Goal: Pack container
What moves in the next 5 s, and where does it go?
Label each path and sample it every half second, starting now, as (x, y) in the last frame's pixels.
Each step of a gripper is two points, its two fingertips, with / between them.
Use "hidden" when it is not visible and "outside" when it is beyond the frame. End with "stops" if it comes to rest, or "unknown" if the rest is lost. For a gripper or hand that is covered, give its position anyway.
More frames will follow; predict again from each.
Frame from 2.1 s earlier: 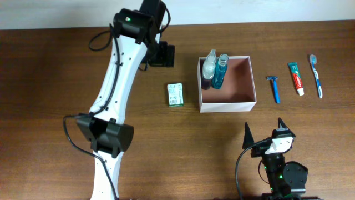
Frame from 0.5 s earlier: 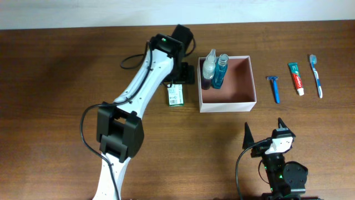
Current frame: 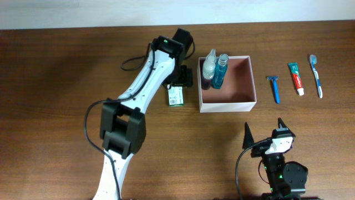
robot's left gripper: (160, 87)/(185, 86) (163, 93)/(187, 92) (163, 96)/(187, 94) (164, 96)/(187, 94) (163, 96)/(187, 94) (164, 96)/(187, 94) (163, 96)/(186, 94) (163, 96)/(186, 94) (163, 97)/(185, 95) (165, 97)/(183, 96) (168, 97)/(180, 96)

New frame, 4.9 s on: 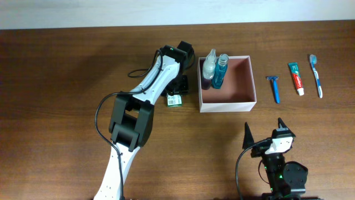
green and white soap box: (174, 95) (174, 95) (165, 69) hidden hidden hidden hidden hidden (237, 86) stops
robot's left gripper: (168, 97)/(180, 96) (168, 97)/(180, 96) (164, 84)/(176, 84) (156, 20)/(170, 18) (222, 37)/(238, 41) (235, 65)/(248, 74) (236, 71)/(246, 81) (229, 79)/(240, 91) (224, 74)/(236, 85) (238, 36)/(255, 51) outside

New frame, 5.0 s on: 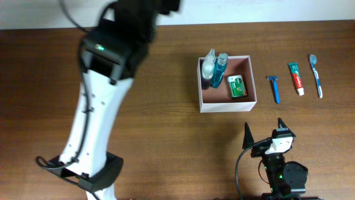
robot's left gripper: outside outside (86, 8)/outside (96, 19)/(121, 10) (98, 23)/(123, 14) stops
robot's right gripper: (247, 124)/(276, 120) (247, 124)/(276, 120) (247, 124)/(276, 120) (247, 124)/(276, 120) (243, 124)/(268, 120) (253, 121)/(284, 112) (256, 102)/(288, 99) (262, 87)/(296, 88) (291, 89)/(320, 103) (286, 88)/(314, 101) (287, 88)/(315, 101)

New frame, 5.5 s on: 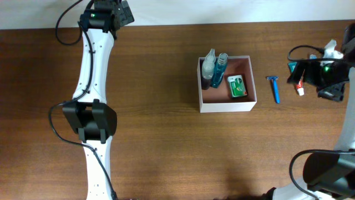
robot's right gripper: (288, 82)/(316, 95) (295, 58)/(322, 70) (295, 55)/(322, 66) (287, 67)/(313, 78) (285, 71)/(311, 78) (277, 82)/(301, 85) (271, 83)/(295, 84) (269, 83)/(293, 81) (268, 86)/(291, 84) (269, 86)/(292, 84) (270, 81)/(293, 79)

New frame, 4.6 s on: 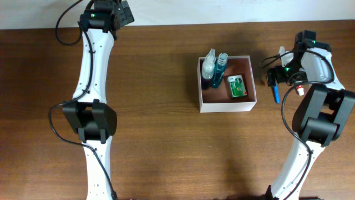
red and teal toothpaste tube: (296, 78) (296, 78) (296, 78) (296, 78) (296, 78) (296, 78) (295, 79) (298, 74) (291, 59) (270, 65) (245, 90)
robot's right gripper: (269, 85)/(292, 83) (272, 75)/(296, 72) (294, 74)/(319, 74) (284, 79)/(307, 79) (283, 80)/(304, 80) (288, 80)/(299, 80) (291, 82)/(297, 82) (295, 80)/(297, 80) (295, 61)/(297, 61) (263, 56)/(265, 56) (255, 63)/(258, 63)

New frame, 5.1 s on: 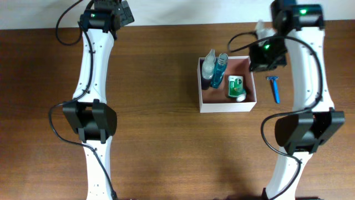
red and teal toothpaste tube: (240, 95) (233, 101) stops
robot's right gripper: (251, 70)/(254, 70) (248, 80)/(255, 80) (279, 63)/(303, 69) (267, 74)/(290, 76) (268, 85)/(285, 86) (266, 93)/(283, 95) (271, 93)/(282, 94) (270, 92)/(278, 92) (270, 90)/(275, 90) (272, 90)/(274, 90) (276, 86)/(276, 86)

